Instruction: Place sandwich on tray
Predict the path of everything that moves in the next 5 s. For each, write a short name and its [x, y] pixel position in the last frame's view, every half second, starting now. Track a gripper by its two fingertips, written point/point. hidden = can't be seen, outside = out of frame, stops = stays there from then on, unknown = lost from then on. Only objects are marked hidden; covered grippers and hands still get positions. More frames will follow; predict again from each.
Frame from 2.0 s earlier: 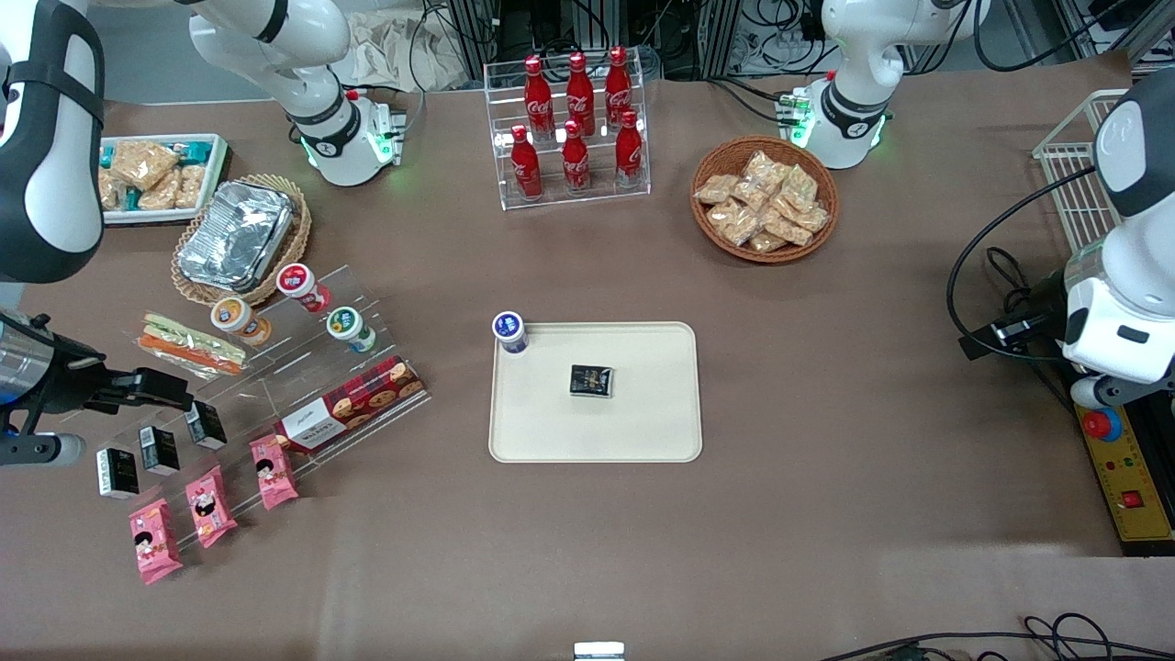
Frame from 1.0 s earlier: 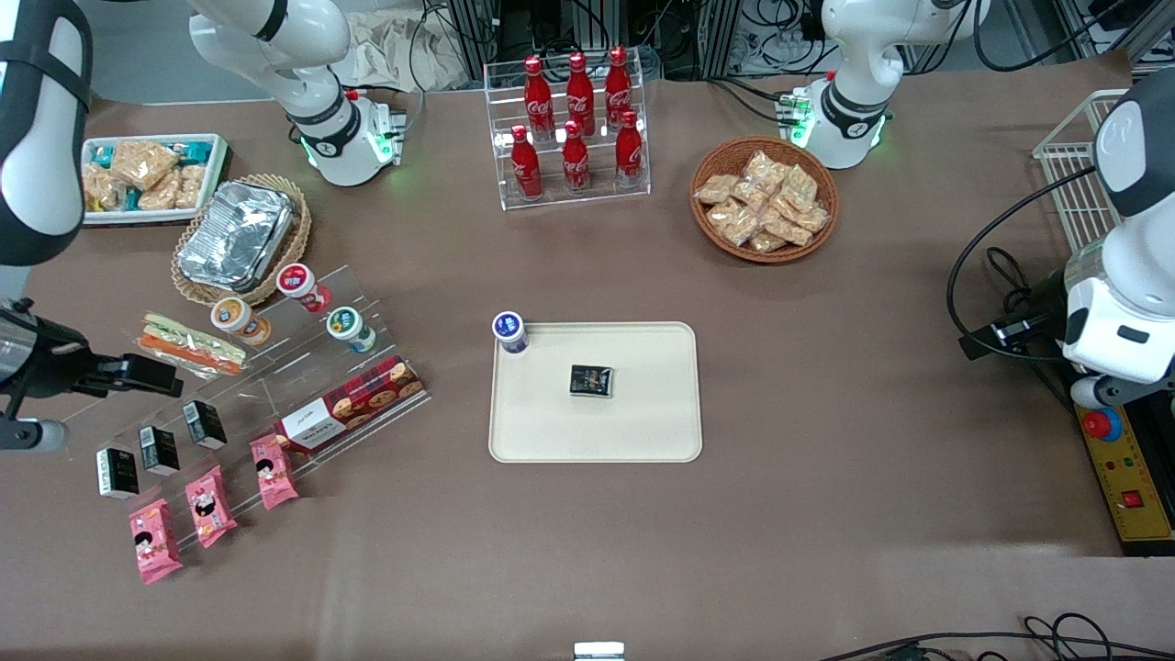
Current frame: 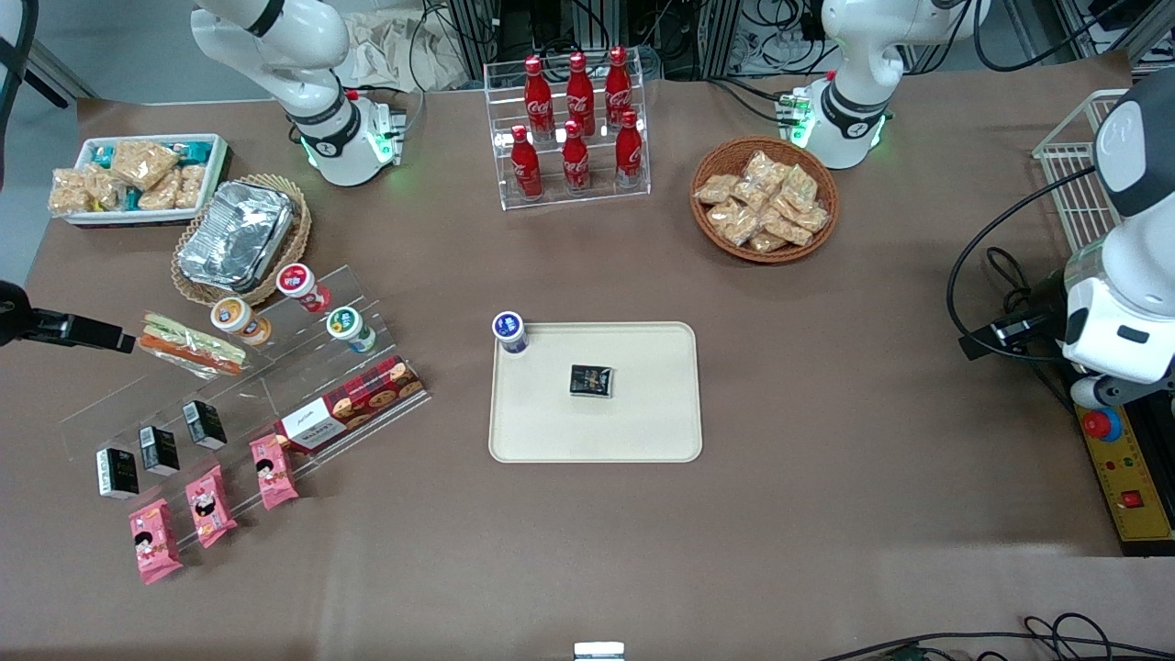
gripper: [71, 337]/[132, 346] [79, 332]/[139, 344] [79, 316]/[117, 359] [121, 320]/[143, 372] [140, 309]/[152, 362] [167, 309]/[173, 360] [167, 310]/[169, 360] [179, 316]/[179, 357] [171, 318]/[170, 358] [174, 329]/[173, 356] [155, 343]/[155, 366]

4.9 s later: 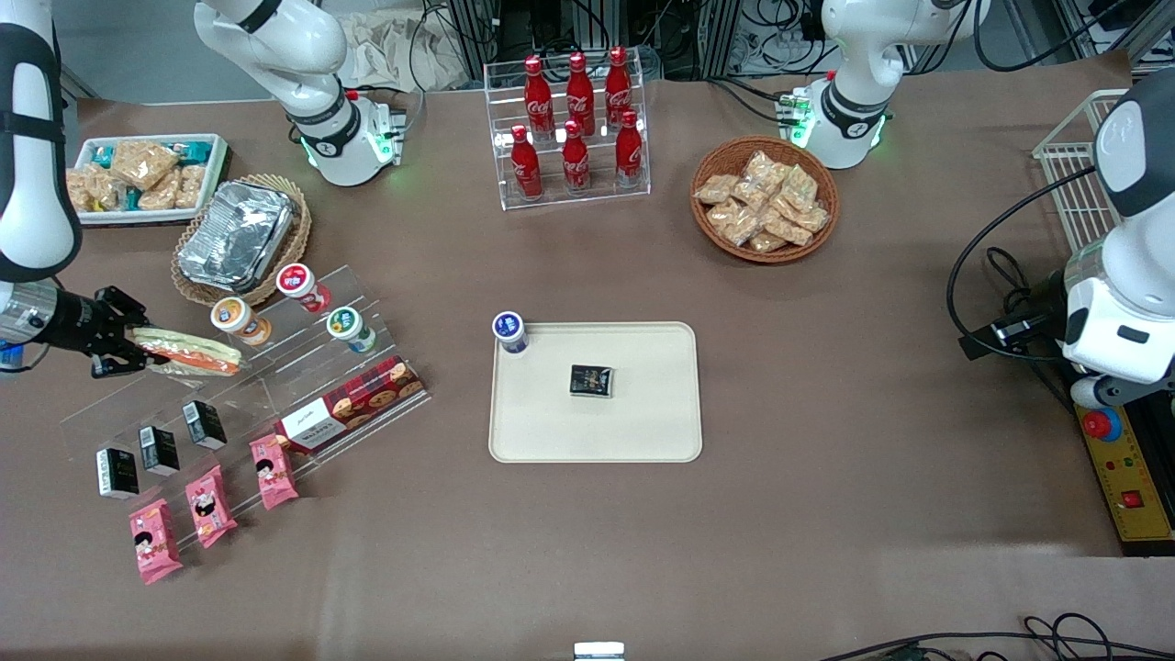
wrapped triangular sandwich: [184, 353] [154, 367] [145, 384] [233, 411] [373, 434] [500, 446] [560, 438] [587, 427] [602, 425] [596, 428] [583, 429]
gripper: [166, 337]/[165, 361] [114, 349]/[116, 370] [111, 373]/[122, 390] [201, 404]/[223, 406] [361, 441]/[385, 430] [481, 441]/[499, 423] [538, 430]/[552, 413] [566, 420]/[575, 405] [581, 427]/[586, 410] [573, 436]/[588, 402] [538, 420]/[572, 381]

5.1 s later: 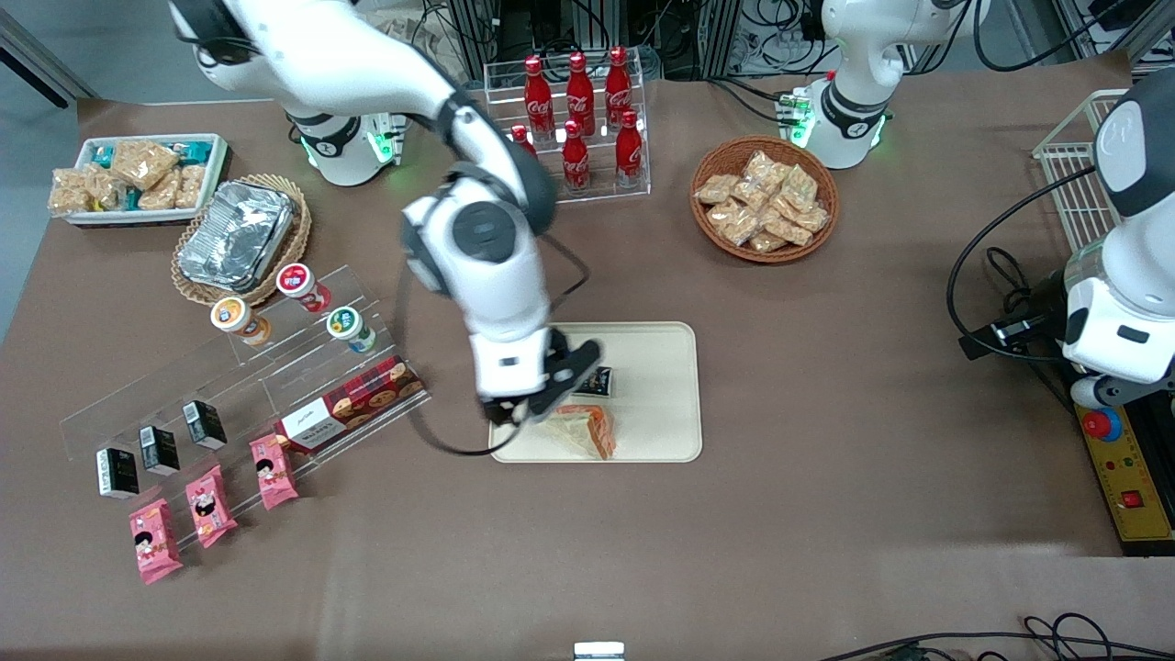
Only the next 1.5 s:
gripper: [511, 422]/[551, 384] [291, 433]/[355, 405] [190, 417]/[259, 397] [157, 399]/[220, 387]

